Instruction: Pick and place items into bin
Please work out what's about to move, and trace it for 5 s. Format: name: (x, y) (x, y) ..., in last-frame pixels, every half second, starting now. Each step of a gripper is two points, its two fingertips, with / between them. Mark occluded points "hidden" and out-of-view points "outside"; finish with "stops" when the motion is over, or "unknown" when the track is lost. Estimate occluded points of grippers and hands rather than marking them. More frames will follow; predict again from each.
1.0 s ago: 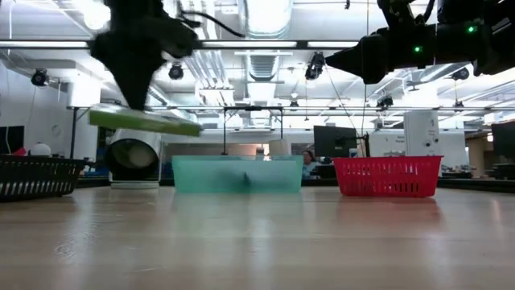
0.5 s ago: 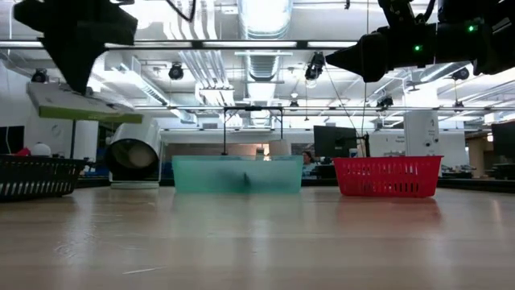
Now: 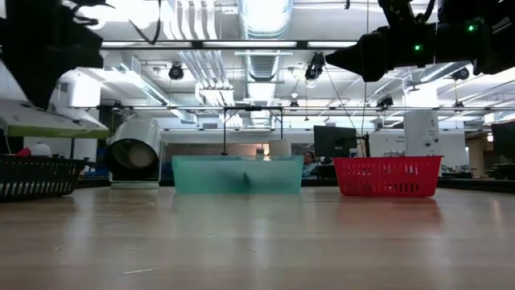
flat green and white box: (44, 121) (24, 137) (4, 154) hidden hidden hidden hidden hidden hidden hidden hidden
robot's left gripper: (42, 107)/(42, 107) (3, 120)/(3, 120) outside (15, 118)/(23, 122) (147, 105)/(149, 104) (218, 75)/(217, 73) (167, 67)/(163, 65) (133, 68)/(132, 68) (131, 83)/(131, 83) (131, 83)/(131, 83) (127, 87)/(126, 87)
robot's right gripper: (325, 59)/(332, 56) (325, 59)/(332, 56) (325, 59)/(332, 56) (325, 59)/(332, 55) (325, 59)/(332, 55) (324, 57)/(332, 55) (324, 65)/(331, 63) (323, 61)/(324, 66) (360, 56)/(359, 57) (395, 31)/(395, 31) (408, 66)/(408, 66)

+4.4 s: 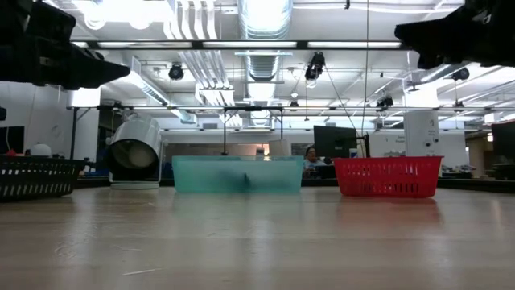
robot's left gripper: (131, 80)/(131, 80) (127, 88)/(127, 88) (127, 87)/(127, 86) (128, 95)/(127, 95) stops
robot's right gripper: (392, 30)/(392, 30) (406, 59)/(406, 59) (407, 66)/(407, 66) stops

